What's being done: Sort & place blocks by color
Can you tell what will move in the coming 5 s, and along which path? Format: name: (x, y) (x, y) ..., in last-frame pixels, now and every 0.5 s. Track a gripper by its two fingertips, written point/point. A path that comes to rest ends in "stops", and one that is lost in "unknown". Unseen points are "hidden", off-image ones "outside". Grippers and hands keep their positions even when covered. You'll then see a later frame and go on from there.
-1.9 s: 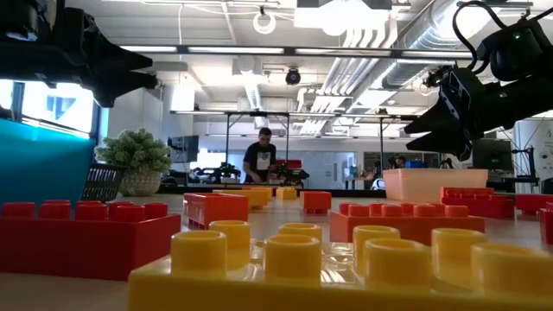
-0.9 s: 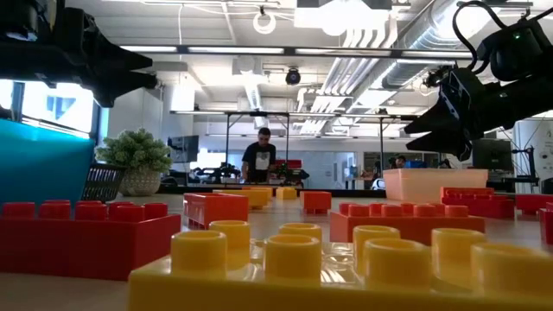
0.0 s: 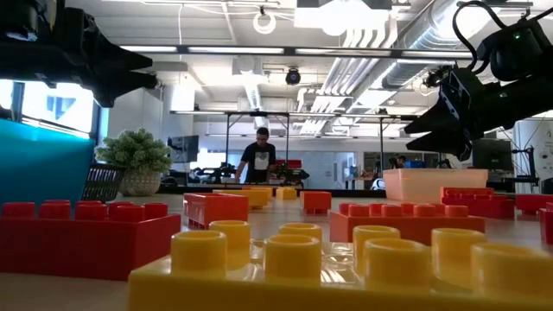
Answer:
robot's right gripper: (404, 133)/(406, 147) (404, 132)/(406, 147) (404, 133)/(406, 147) (404, 133)/(406, 147) (404, 132)/(406, 147) (404, 133)/(406, 147) (404, 133)/(406, 147) (403, 132)/(406, 148) (393, 98)/(396, 112) (422, 92)/(429, 102) (443, 140)/(449, 144)

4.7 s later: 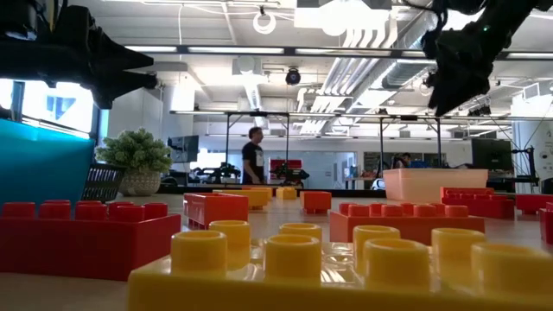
orange toy brick: (467, 197) (467, 197) (467, 197) (467, 197) (469, 197) (451, 181) (406, 142) (402, 131) (419, 155) hidden hidden
robot's left gripper: (156, 78)/(155, 63) (155, 80)/(156, 65) (155, 83)/(156, 67) (155, 83)/(156, 68) (155, 87)/(156, 72) stops
robot's right gripper: (431, 112)/(437, 119) (449, 154)/(454, 157) (465, 179)/(465, 178) (466, 204)/(464, 199) (471, 209)/(470, 207) (461, 203)/(461, 202) (403, 153)/(404, 151) (396, 131)/(400, 129) (420, 163)/(424, 161) (425, 179)/(431, 177) (416, 177)/(427, 174)

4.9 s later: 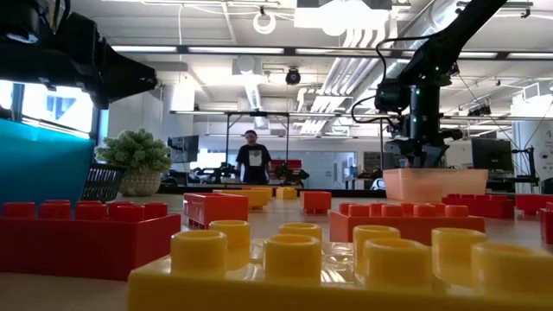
yellow toy brick: (241, 200) (241, 200) (241, 200) (241, 200) (241, 200) (241, 200) (241, 200) (240, 197) (234, 186) (228, 175) (186, 156)
robot's left gripper: (154, 84)/(156, 74) (154, 62)/(157, 52) (175, 42)/(180, 30) (207, 74)/(214, 61) (238, 109)/(248, 99) (256, 150)/(268, 143) (256, 180)/(269, 179) (248, 203)/(261, 205) (248, 209)/(255, 212) (245, 200)/(249, 201) (200, 160)/(202, 161)
robot's right gripper: (418, 179)/(428, 175) (404, 166)/(416, 164) (386, 151)/(397, 148) (378, 140)/(389, 138) (382, 141)/(392, 139) (383, 142)/(393, 139) (383, 142)/(394, 140) (383, 142)/(394, 140) (382, 142)/(393, 141) (381, 142)/(391, 140) (378, 139)/(387, 139)

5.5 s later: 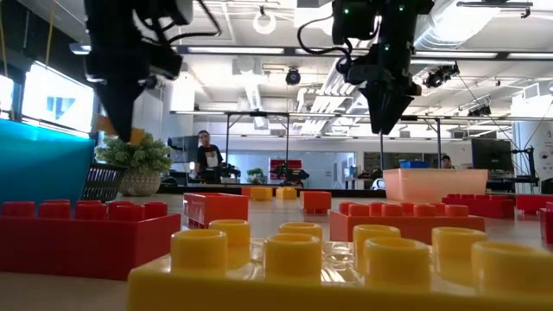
yellow toy brick: (120, 130) (94, 143) (73, 153) hidden hidden hidden hidden hidden hidden hidden hidden
red toy brick: (478, 207) (478, 207) (478, 207) (478, 207) (478, 207) (478, 207) (477, 207) (475, 207) (473, 207) (438, 181) (353, 116)
robot's left gripper: (127, 142)/(128, 144) (85, 160)/(87, 163) (80, 165)/(82, 171) (79, 166)/(81, 172) (83, 162)/(88, 168) (122, 134)/(127, 134) (128, 128)/(132, 127) (128, 128)/(132, 127) (128, 128)/(132, 127) (144, 126)/(152, 122) (209, 100)/(219, 82)
robot's right gripper: (376, 134)/(385, 135) (386, 131)/(395, 132) (438, 123)/(448, 122) (479, 110)/(490, 109) (506, 127)/(518, 122) (495, 166)/(507, 162) (468, 185)/(482, 183) (478, 204)/(493, 198) (489, 221)/(497, 216) (447, 194)/(451, 193) (360, 125)/(361, 124)

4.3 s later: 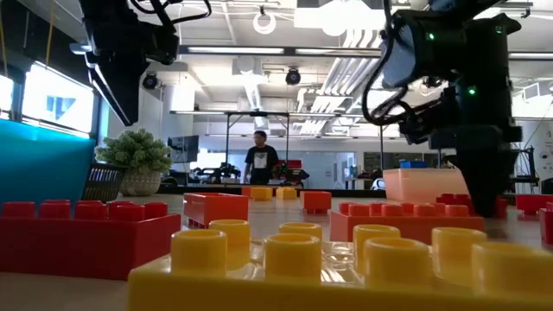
red toy brick: (472, 206) (387, 142) (329, 93) (292, 63) (273, 51) (268, 48) (267, 48) (265, 48) (254, 61) (213, 66) (177, 66)
robot's left gripper: (132, 128)/(137, 126) (181, 115)/(190, 102) (242, 77)/(253, 55) (254, 65)/(265, 40) (259, 58)/(270, 32) (259, 62)/(270, 37) (260, 61)/(269, 43) (264, 54)/(269, 45) (257, 62)/(260, 55) (229, 64)/(230, 56) (123, 80)/(120, 71)
robot's right gripper: (482, 215)/(486, 211) (392, 153)/(394, 153) (336, 100)/(335, 97) (291, 72)/(290, 69) (278, 68)/(280, 66) (272, 61)/(275, 60) (268, 57)/(271, 57) (268, 57)/(272, 56) (269, 60)/(277, 57) (282, 61)/(288, 60) (288, 65)/(296, 66)

